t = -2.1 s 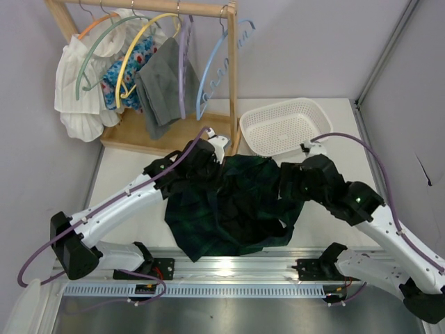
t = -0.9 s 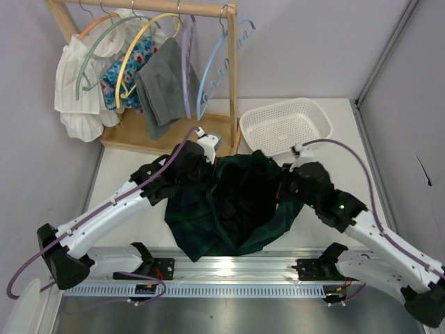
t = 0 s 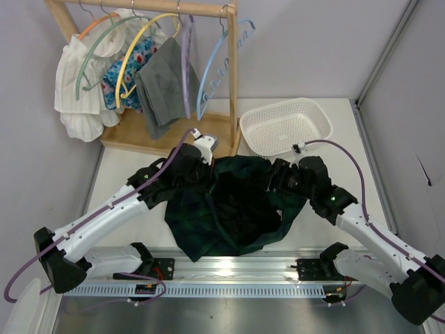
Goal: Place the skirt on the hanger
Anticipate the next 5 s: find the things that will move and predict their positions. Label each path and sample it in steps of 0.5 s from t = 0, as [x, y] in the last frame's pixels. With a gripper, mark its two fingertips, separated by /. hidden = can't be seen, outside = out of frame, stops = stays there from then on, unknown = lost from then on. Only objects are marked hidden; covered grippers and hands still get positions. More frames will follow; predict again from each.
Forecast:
dark green plaid skirt: [231, 205] [231, 206] [230, 207] [229, 204] [228, 204] [228, 206] [228, 206] [226, 205] [229, 200] [235, 192] [243, 179]
robot's left gripper: [216, 180]/[216, 180] [218, 179]/[218, 179] [218, 180]/[218, 180] [217, 179]/[217, 179] [208, 174]/[208, 174] [205, 180]/[205, 180] [204, 178]/[204, 178] [202, 178]/[202, 178] [186, 178]/[186, 178] [200, 165]/[200, 165] [196, 150]/[196, 150]
robot's right gripper: [254, 182]/[266, 185] [271, 198]/[286, 201] [281, 214]/[285, 215] [266, 192]/[266, 192] [262, 185]/[265, 186] [270, 197]/[278, 200] [270, 203]/[281, 206] [266, 211]/[268, 211] [274, 198]/[274, 198] [281, 161]/[281, 161] [294, 138]/[294, 138]

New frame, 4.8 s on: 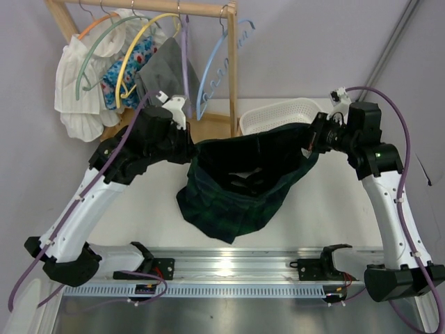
dark green plaid skirt: [243, 179] [243, 179] [246, 192] [265, 199] [268, 202] [268, 202] [269, 202] [271, 202] stops
robot's left gripper: [197, 151]/[197, 151] [199, 148]/[199, 148] [246, 142]/[246, 142] [265, 149]/[265, 149] [265, 164]/[265, 164] [261, 167]/[261, 167] [256, 163]/[256, 163] [251, 164]/[251, 164] [232, 161]/[254, 174] [204, 217]/[227, 217] [213, 223]/[233, 215]
robot's right gripper: [294, 139]/[294, 139] [290, 143]/[290, 143] [292, 178]/[292, 178] [282, 206]/[296, 208] [279, 182]/[304, 177] [263, 190]/[284, 181] [266, 183]/[267, 183] [311, 170]/[311, 170] [313, 175]/[313, 175] [306, 175]/[306, 175] [303, 173]/[303, 173]

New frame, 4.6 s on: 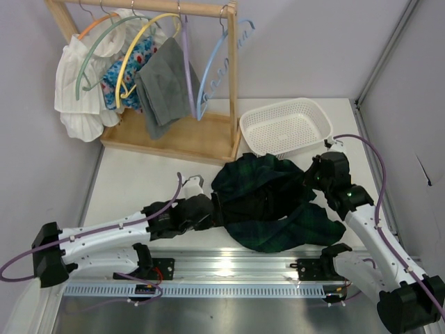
dark green plaid skirt: [273, 204] [273, 204] [273, 204] [273, 204] [273, 204] [273, 204] [273, 204] [273, 204] [273, 204] [272, 203] [267, 176]
robot's left gripper: [204, 220]/[226, 217] [215, 223]/[233, 216] [222, 214]/[223, 214] [218, 208]/[218, 208] [214, 206]/[214, 206] [203, 209]/[217, 207] [204, 213]/[221, 211] [204, 212]/[223, 210] [207, 219]/[224, 216] [221, 219]/[224, 218] [211, 149]/[211, 149]
robot's right gripper: [305, 174]/[305, 174] [303, 174]/[303, 174] [295, 170]/[309, 171] [291, 178]/[306, 177] [291, 176]/[312, 173] [290, 179]/[310, 174] [293, 178]/[314, 172] [291, 183]/[309, 177] [294, 179]/[296, 178] [290, 173]/[290, 173] [317, 121]/[317, 121]

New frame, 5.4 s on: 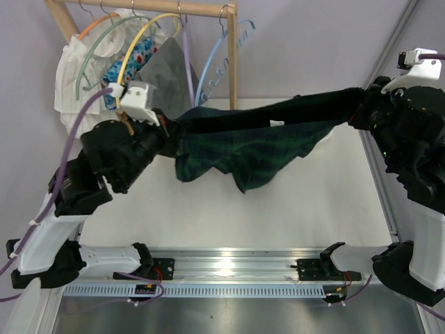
dark green plaid skirt: [261, 137] [261, 172] [256, 172] [257, 170] [271, 157] [280, 149] [282, 153] [282, 153] [333, 179] [337, 213] [303, 215]
robot's left gripper: [181, 121]/[181, 121] [180, 128]/[180, 128] [181, 126]/[181, 126] [198, 127]/[198, 127] [242, 107]/[242, 107] [273, 105]/[273, 105] [291, 115]/[291, 115] [298, 110]/[298, 110] [369, 144]/[369, 144] [298, 182]/[298, 182] [258, 196]/[258, 196]
robot's right gripper: [356, 95]/[356, 95] [344, 125]/[344, 125] [337, 130]/[337, 130] [324, 127]/[324, 127] [322, 111]/[322, 111] [313, 104]/[313, 104] [302, 114]/[302, 114] [311, 115]/[311, 115] [377, 133]/[377, 133] [318, 166]/[318, 166] [271, 188]/[271, 188]

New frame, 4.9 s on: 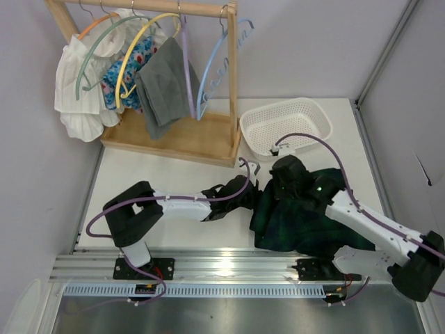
dark green plaid skirt: [308, 216] [280, 214] [286, 164] [312, 139] [308, 136] [301, 183] [291, 206] [289, 210] stops
robot's left gripper: [261, 197]/[261, 197] [237, 187]/[237, 187] [213, 115]/[213, 115] [269, 88]/[269, 88] [264, 84]/[264, 84] [254, 183]/[254, 183] [210, 199]/[233, 211] [201, 226]/[220, 228] [207, 229]/[224, 231] stops
robot's right gripper: [275, 187]/[275, 187] [256, 174]/[256, 174] [360, 100]/[360, 100] [377, 86]/[377, 86] [384, 80]/[384, 80] [346, 174]/[374, 185] [326, 162]/[351, 172] [259, 163]/[281, 168] [228, 152]/[246, 153] [232, 152]/[238, 152] [229, 150]/[229, 150]

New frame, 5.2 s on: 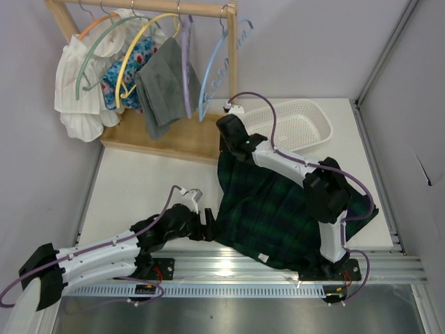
dark green plaid skirt: [286, 209] [286, 209] [286, 209] [286, 209] [286, 208] [284, 206] [284, 206] [283, 206] [279, 205] [267, 201] [261, 197]
robot's left gripper: [208, 229]/[224, 231] [208, 229]/[224, 231] [208, 229]/[224, 232] [207, 230]/[223, 233] [205, 228]/[221, 231] [203, 226]/[219, 227] [207, 222]/[221, 223] [207, 226]/[218, 226] [209, 220]/[209, 220] [191, 203]/[191, 203] [191, 186]/[191, 186]
robot's right gripper: [225, 143]/[225, 143] [230, 145]/[243, 145] [252, 148]/[261, 149] [255, 151]/[264, 152] [252, 148]/[252, 148] [236, 135]/[236, 135] [230, 135]/[230, 135] [228, 134]/[228, 134] [227, 133]/[227, 133] [241, 119]/[241, 119] [270, 121]/[270, 121]

